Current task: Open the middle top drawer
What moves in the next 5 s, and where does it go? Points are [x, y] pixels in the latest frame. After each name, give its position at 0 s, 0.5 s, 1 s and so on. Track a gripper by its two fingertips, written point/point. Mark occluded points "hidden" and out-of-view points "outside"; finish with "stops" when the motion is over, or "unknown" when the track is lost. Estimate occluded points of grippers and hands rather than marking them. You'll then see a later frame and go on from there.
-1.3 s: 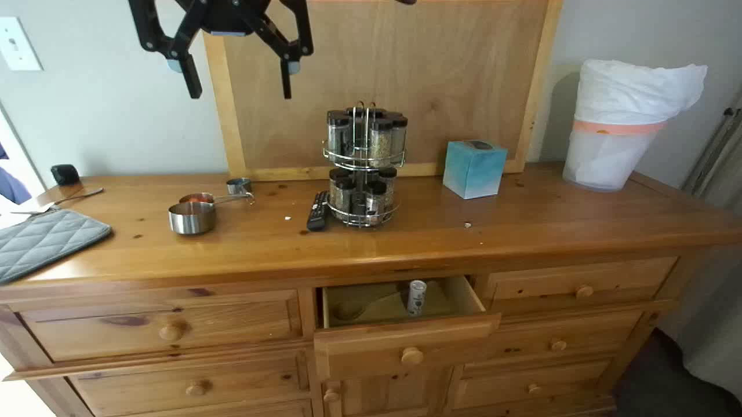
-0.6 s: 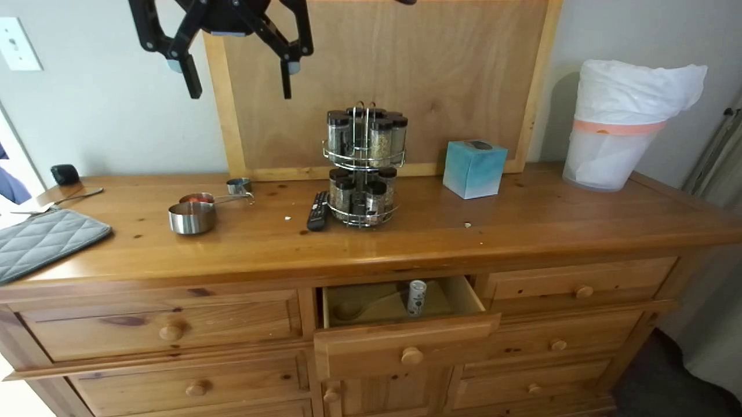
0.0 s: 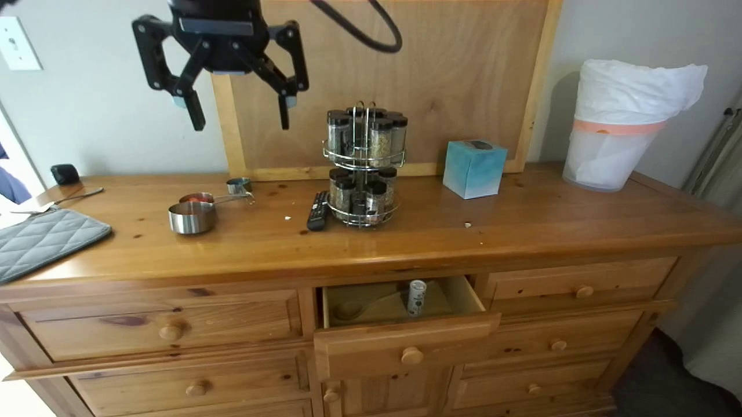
gripper: [287, 128]/[209, 129] [299, 201]/[235, 203] [318, 246]/[262, 251] [349, 259]/[297, 264] [348, 258]/[297, 263] [371, 271]/[322, 274] [392, 288]/[348, 290] [417, 299]/[375, 299] [422, 308]/[383, 308] [429, 317]/[389, 320] [435, 331]/[394, 337]

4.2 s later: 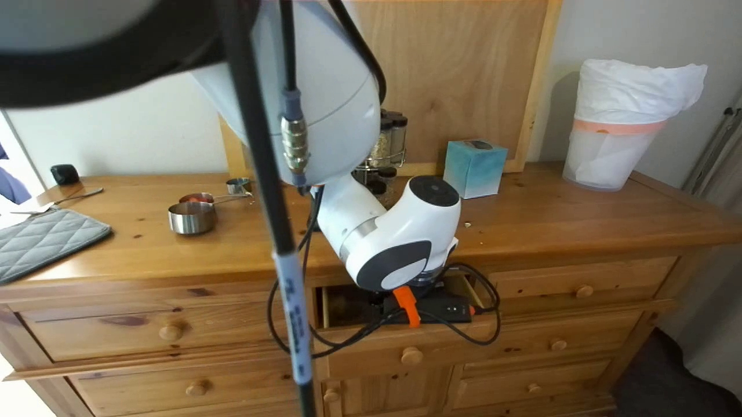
wooden drawer with round knob: [403, 327] [405, 333] [407, 339] [410, 346] [413, 352] [415, 356] [418, 361] stops
gripper: [423, 311]/[383, 312] [434, 323]/[394, 328] [437, 339]/[395, 345] [445, 353]/[401, 359] [454, 361]/[409, 368] [459, 371]/[414, 379] [467, 386]/[419, 395] [458, 368]/[410, 373] [449, 331]/[399, 333] [418, 306]/[361, 302] [352, 276]/[290, 272]

